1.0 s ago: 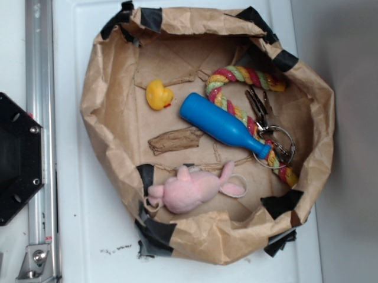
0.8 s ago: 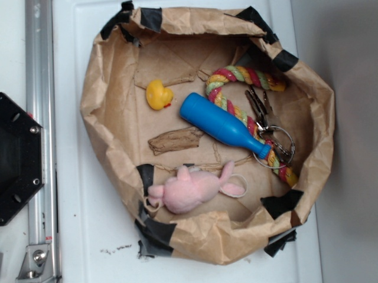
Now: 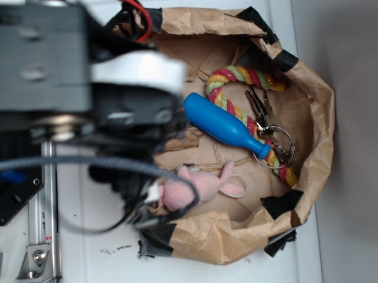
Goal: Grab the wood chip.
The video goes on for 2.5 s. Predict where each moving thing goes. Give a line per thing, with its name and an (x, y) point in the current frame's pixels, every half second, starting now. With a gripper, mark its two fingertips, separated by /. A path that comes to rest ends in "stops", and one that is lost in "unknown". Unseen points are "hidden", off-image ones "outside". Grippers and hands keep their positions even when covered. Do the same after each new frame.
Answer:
black robot gripper: (148, 203)/(127, 68) (172, 169)/(155, 83) (184, 172)/(170, 112) (182, 168)/(171, 116) (173, 152)/(168, 128) (164, 145)/(160, 126)

